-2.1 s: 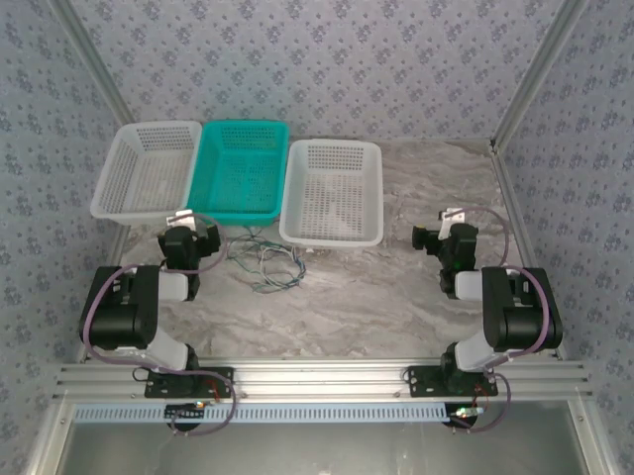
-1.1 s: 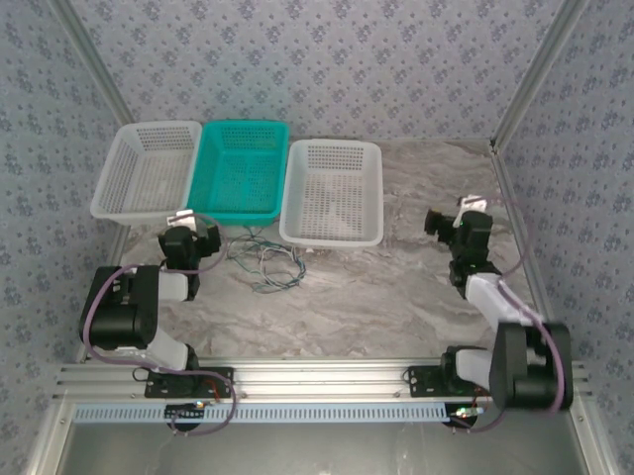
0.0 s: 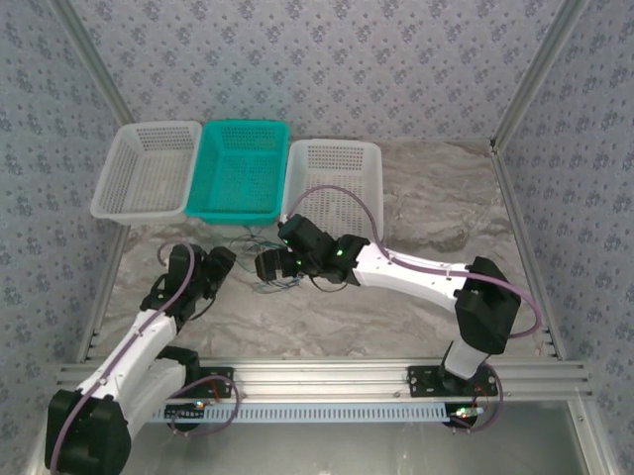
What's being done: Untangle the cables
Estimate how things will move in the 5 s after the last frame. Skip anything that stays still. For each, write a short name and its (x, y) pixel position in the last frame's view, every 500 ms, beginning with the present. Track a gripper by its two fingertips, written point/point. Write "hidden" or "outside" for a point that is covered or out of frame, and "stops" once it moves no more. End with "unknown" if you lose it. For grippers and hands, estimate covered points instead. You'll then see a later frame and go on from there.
green cable: (268, 264) (268, 264) (268, 267) (268, 271) (272, 275) (277, 273) (281, 270) (281, 268) (282, 267) (284, 267) (295, 258)
green cable: (262, 260) (262, 260) (263, 265) (265, 270) (268, 275) (273, 273) (277, 270) (278, 268) (279, 268) (281, 268) (262, 269)
white cable: (274, 265) (274, 265) (272, 269) (269, 273) (273, 277) (277, 276) (280, 272) (280, 270) (281, 269) (283, 269) (291, 262)
dark purple cable: (266, 262) (266, 262) (267, 268) (267, 274) (272, 279) (276, 278) (280, 274) (281, 272) (282, 272) (284, 272) (264, 274)
dark purple cable: (271, 262) (271, 262) (271, 267) (271, 272) (277, 277) (281, 276) (285, 272) (285, 270) (286, 270) (288, 270) (285, 264)
robot's left gripper: (219, 275)/(230, 255) (240, 268)/(244, 260) (245, 267)/(245, 267) (257, 239)/(257, 239) (265, 244)/(265, 244) (268, 240)/(268, 240) (255, 236)/(267, 233) (256, 242)/(262, 239) (262, 241)/(266, 238) (265, 248)/(265, 248) (219, 245)/(219, 245)
robot's right gripper: (263, 265)/(297, 258) (269, 252)/(304, 246) (277, 246)/(313, 240) (265, 242)/(292, 228) (270, 252)/(279, 244) (258, 257)/(261, 254) (264, 244)/(264, 244) (268, 237)/(268, 237) (269, 237)/(269, 237) (269, 236)/(270, 236) (312, 222)/(312, 222)

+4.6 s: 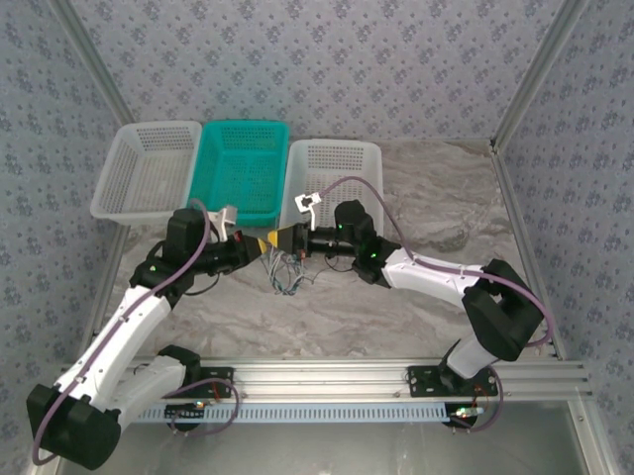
green cable: (284, 267) (299, 255) (310, 249) (317, 249) (325, 250) (325, 249) (318, 245) (310, 241) (319, 243) (347, 249) (355, 197)
green cable: (281, 268) (255, 269) (235, 273) (224, 280) (213, 287) (207, 290) (206, 287) (205, 284) (205, 284) (203, 286) (201, 289)
white cable: (283, 269) (294, 259) (300, 254) (299, 256) (299, 257) (298, 258) (296, 256) (295, 255) (288, 253) (275, 249) (264, 255)
dark purple cable: (284, 272) (257, 275) (239, 281) (232, 291) (224, 301) (219, 307) stops
dark purple cable: (288, 270) (284, 262) (279, 259) (274, 263) (268, 267) (266, 269) (266, 269) (266, 269) (266, 270) (267, 271) (263, 264)
robot's left gripper: (264, 248)/(264, 248) (213, 248)/(213, 248) (201, 259)/(201, 259) (173, 264)/(173, 264) (175, 271)/(195, 251) (260, 251)/(282, 258) (299, 252)/(322, 268) (313, 253)/(325, 262) (310, 243)/(310, 243) (256, 246)/(256, 246) (226, 258)/(244, 252)
robot's right gripper: (270, 235)/(271, 235) (322, 222)/(323, 222) (370, 236)/(371, 236) (419, 241)/(419, 241) (394, 239)/(394, 239) (348, 228)/(349, 228) (330, 229)/(330, 229) (321, 227)/(322, 227) (329, 228)/(329, 228) (394, 229)/(395, 230) (386, 189)/(387, 189)

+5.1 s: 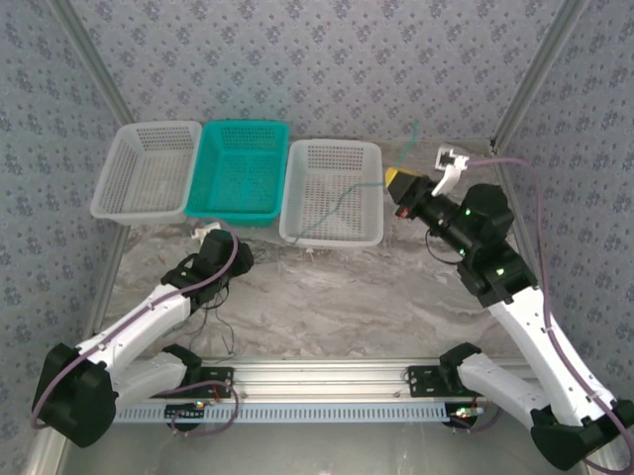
green cable: (355, 186) (343, 171) (327, 181) (317, 209) (326, 204) stops
green cable: (201, 289) (201, 289) (201, 289) (201, 289) (201, 289) (201, 289) (201, 289) (212, 279) (228, 268) (237, 262) (235, 265)
robot's left gripper: (223, 260)/(243, 252) (219, 252)/(245, 242) (212, 259)/(243, 245) (209, 261)/(239, 245) (196, 267)/(226, 248) (181, 283)/(197, 259) (200, 279)/(206, 271) (223, 254)/(223, 254) (229, 229)/(229, 229) (253, 232)/(253, 232) (240, 231)/(240, 231)
robot's right gripper: (389, 172)/(390, 172) (368, 128)/(369, 128) (330, 160)/(331, 160) (323, 186)/(336, 193) (329, 155)/(351, 164) (296, 219)/(319, 211) (294, 229)/(317, 221) (296, 227)/(320, 221) (290, 227)/(312, 220) (259, 245)/(270, 235) (256, 246)/(256, 245)

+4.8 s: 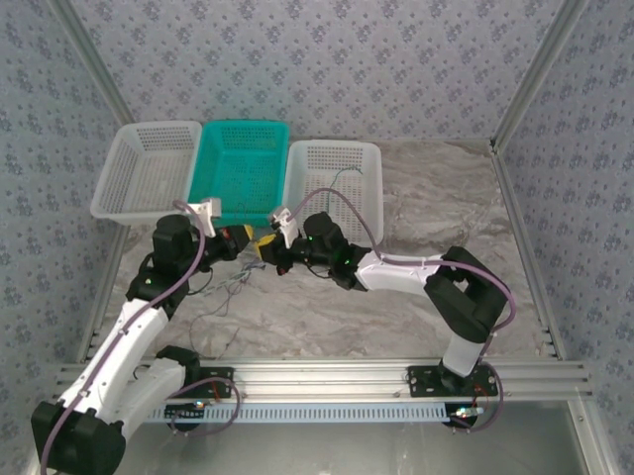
green cable: (236, 263) (233, 267) (231, 269) (234, 267) (237, 263) (249, 245) (234, 233) (180, 216) (209, 179) (304, 167) (334, 183)
white cable: (269, 264) (269, 265) (269, 266) (269, 266) (270, 267) (271, 268) (286, 279) (315, 290) (351, 300) (382, 302) (386, 287)
dark purple cable: (220, 313) (221, 313) (222, 313) (222, 313) (226, 306) (245, 275) (252, 310) (266, 319) (289, 318) (323, 312) (330, 302)
dark purple cable: (268, 268) (270, 270) (271, 271) (271, 272) (274, 273) (287, 277) (293, 304) (313, 314) (342, 320) (374, 322) (379, 313)
robot's left gripper: (250, 229)/(250, 229) (214, 246)/(229, 238) (229, 223)/(245, 224) (254, 233)/(262, 234) (253, 232)/(253, 232) (237, 217)/(237, 217) (184, 199)/(184, 199) (135, 197)/(135, 197) (172, 132)/(172, 132) (298, 113)/(298, 113) (321, 152)/(329, 150)
robot's right gripper: (256, 246)/(256, 246) (257, 245)/(258, 244) (260, 248)/(260, 248) (258, 250)/(258, 250) (251, 257)/(259, 248) (257, 256)/(260, 252) (279, 278)/(280, 278) (313, 296)/(314, 295) (340, 313)/(341, 312) (374, 308)/(375, 308) (381, 300)/(382, 300)

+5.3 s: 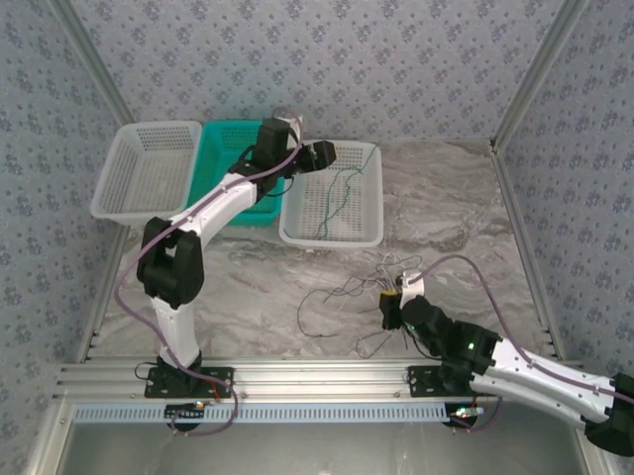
white cable: (387, 283) (352, 259) (345, 259) (338, 258) (337, 260) (339, 263) (335, 261) (345, 269) (352, 274) stops
dark purple cable: (333, 303) (308, 293) (304, 292) (299, 291) (301, 285) (304, 284) (303, 290) (306, 296) stops
dark purple cable: (380, 311) (351, 297) (345, 296) (340, 294) (335, 285) (332, 275) (329, 275) (335, 292) (343, 302) (347, 303) (349, 304)
robot's left gripper: (315, 155)/(334, 151) (298, 175)/(315, 191) (310, 230)/(319, 243) (321, 236)/(321, 236) (301, 225)/(301, 225) (263, 202)/(263, 202) (229, 189)/(229, 189) (161, 158)/(161, 158) (262, 220)/(270, 224) (297, 272)/(306, 282) (309, 284)/(318, 296)
robot's right gripper: (382, 293)/(383, 292) (344, 269)/(345, 268) (325, 266)/(326, 265) (323, 266)/(324, 266) (327, 255)/(328, 255) (338, 272)/(339, 271) (332, 263)/(333, 262) (350, 283)/(351, 283) (348, 281)/(349, 281) stops

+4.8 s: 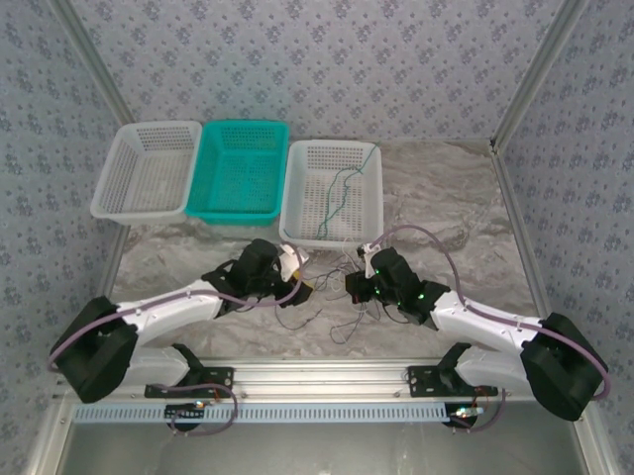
white cable: (351, 273) (349, 272) (348, 270) (338, 271) (321, 271) (312, 272) (312, 267) (285, 245) (222, 205) (163, 179) (162, 180)
dark purple cable: (308, 300) (308, 297) (308, 295) (308, 290) (315, 287) (314, 287) (315, 286) (310, 284) (315, 288) (323, 296) (334, 295)
dark purple cable: (349, 304) (349, 304) (350, 304) (356, 305) (365, 306) (357, 310) (355, 311) (347, 311) (346, 317) (356, 330) (366, 330)
robot's left gripper: (302, 277)/(312, 288) (314, 284)/(321, 294) (318, 285)/(318, 285) (300, 277)/(300, 277) (268, 265)/(268, 265) (278, 267)/(278, 267) (287, 261)/(287, 261) (250, 216)/(250, 216) (188, 166)/(188, 166) (169, 143)/(169, 143) (272, 262)/(283, 268)
robot's right gripper: (346, 279)/(347, 279) (346, 277)/(347, 276) (346, 277)/(348, 277) (371, 286)/(374, 286) (380, 289)/(383, 290) (332, 275)/(363, 266) (298, 276)/(316, 258) (303, 270)/(308, 266) (321, 285)/(323, 284) (338, 290)/(339, 289) (342, 273)/(343, 272)

